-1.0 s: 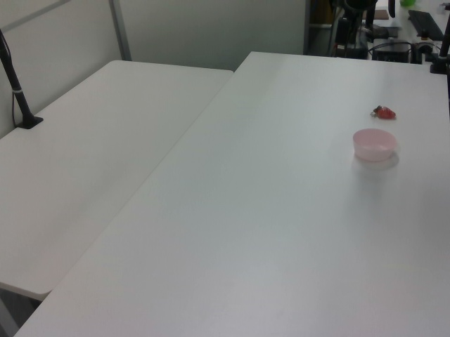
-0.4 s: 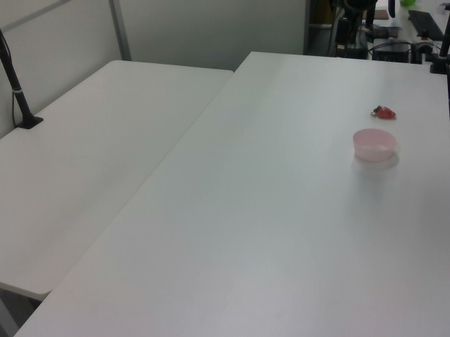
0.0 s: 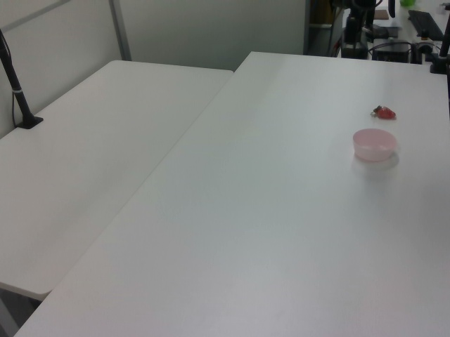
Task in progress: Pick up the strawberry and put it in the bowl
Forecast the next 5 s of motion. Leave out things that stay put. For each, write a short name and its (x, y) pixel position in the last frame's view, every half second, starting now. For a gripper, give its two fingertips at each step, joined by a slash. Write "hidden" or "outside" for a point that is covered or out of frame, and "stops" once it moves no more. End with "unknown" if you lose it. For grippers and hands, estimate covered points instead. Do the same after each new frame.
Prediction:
red strawberry: (385, 113) (385, 113) (385, 113) (385, 113) (385, 113) (382, 113) (374, 105) (365, 117) (374, 139) (375, 145) (375, 146)
gripper: (356, 43)/(350, 57) (388, 45)/(382, 59) (401, 82)/(394, 96) (401, 103)/(394, 115) (392, 109)/(385, 118) (387, 115)/(385, 119) (379, 108)/(378, 112) (370, 121)/(370, 126) (383, 133)/(384, 139) (381, 109)/(378, 120) (381, 41)/(368, 50)

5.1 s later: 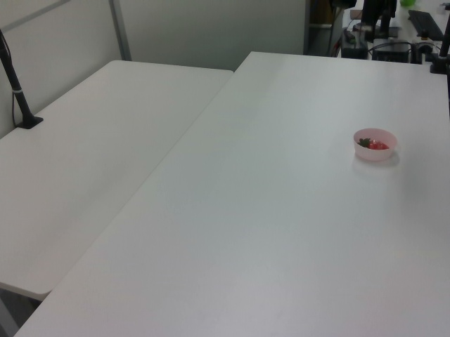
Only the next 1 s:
gripper: (384, 32)/(370, 41) (364, 29)/(350, 38) (344, 33)/(331, 43)

